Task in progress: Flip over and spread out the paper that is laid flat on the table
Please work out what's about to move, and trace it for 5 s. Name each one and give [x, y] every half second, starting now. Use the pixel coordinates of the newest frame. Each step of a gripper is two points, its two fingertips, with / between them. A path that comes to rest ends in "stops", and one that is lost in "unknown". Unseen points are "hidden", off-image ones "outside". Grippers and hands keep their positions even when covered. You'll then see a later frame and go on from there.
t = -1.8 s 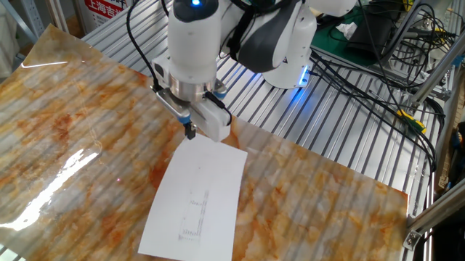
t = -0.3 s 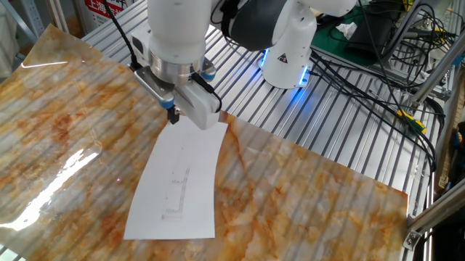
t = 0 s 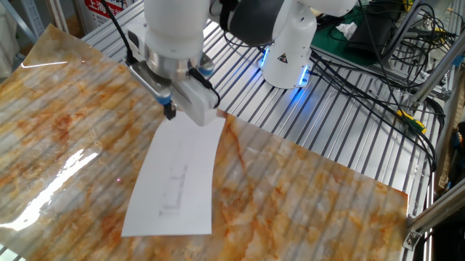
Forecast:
white printed paper sheet: [175, 178] [176, 178] [222, 241] [280, 259] [280, 259] [227, 239] [200, 218] stops
gripper: [171, 119]/[171, 119] [156, 103]/[156, 103] [146, 98]/[146, 98] [147, 98]/[147, 98] [156, 102]/[156, 102] [163, 109]/[163, 109] [174, 123]/[174, 123] [181, 135]/[181, 135] [182, 145]/[182, 145] stops

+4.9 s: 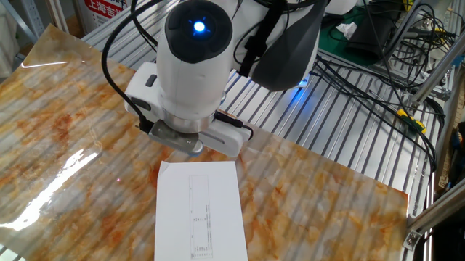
gripper: [182, 147]/[182, 147] [178, 146]/[178, 146] [173, 147]/[173, 147] [172, 148]/[172, 148] [171, 150]/[171, 150] [170, 153]/[170, 153] [169, 155]/[169, 155] [168, 158]/[168, 158] [164, 162]/[164, 162] stops

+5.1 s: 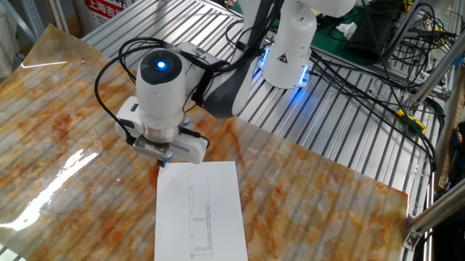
gripper: [162, 165]/[162, 165] [160, 166]/[160, 166] [161, 166]/[161, 166] [160, 165]/[160, 165] [158, 163]/[158, 163] [160, 162]/[160, 162] [163, 160]/[163, 160] [163, 160]/[163, 160] [163, 160]/[163, 160] [163, 160]/[163, 160] [150, 154]/[177, 167]

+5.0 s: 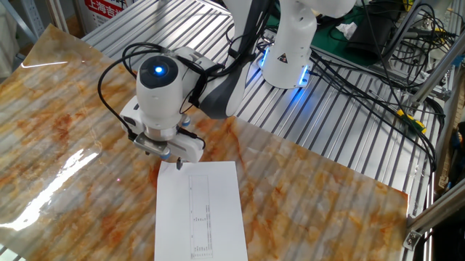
gripper: [150, 154]/[177, 167] [153, 160]/[180, 171] [156, 160]/[182, 172] [155, 161]/[181, 173] [154, 161]/[181, 173] [154, 161]/[181, 173] [154, 161]/[181, 173] [167, 167]/[167, 167] [172, 167]/[172, 167] [169, 164]/[169, 164] [166, 158]/[166, 158]

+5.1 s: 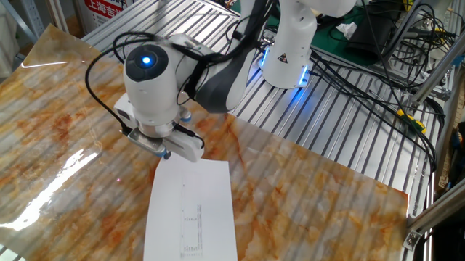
white printed paper sheet: [191, 212] [184, 207] [177, 201] [166, 190] [156, 178] [149, 170] [146, 162] [144, 160] [143, 160] [137, 160] [131, 157]
gripper: [166, 156]/[166, 156] [165, 147]/[165, 147] [161, 137]/[161, 137] [156, 123]/[156, 123] [150, 108]/[150, 108] [147, 99]/[147, 99] [145, 94]/[145, 94] [146, 93]/[146, 93] [146, 94]/[146, 94] [146, 97]/[146, 97] [144, 86]/[144, 86]

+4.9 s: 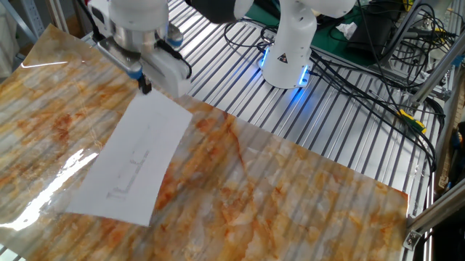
white printed paper sheet: [132, 159] [126, 146] [123, 128] [122, 124] [128, 136] [141, 145] [147, 150] [153, 156] [158, 163] [158, 165] [156, 168]
gripper: [145, 90]/[145, 90] [140, 73]/[140, 73] [136, 64]/[136, 64] [134, 55]/[134, 55] [151, 76]/[151, 76] [163, 89]/[163, 89] [169, 100]/[169, 100] [170, 102]/[170, 102] [174, 113]/[174, 113] [174, 119]/[174, 119] [174, 121]/[174, 121]

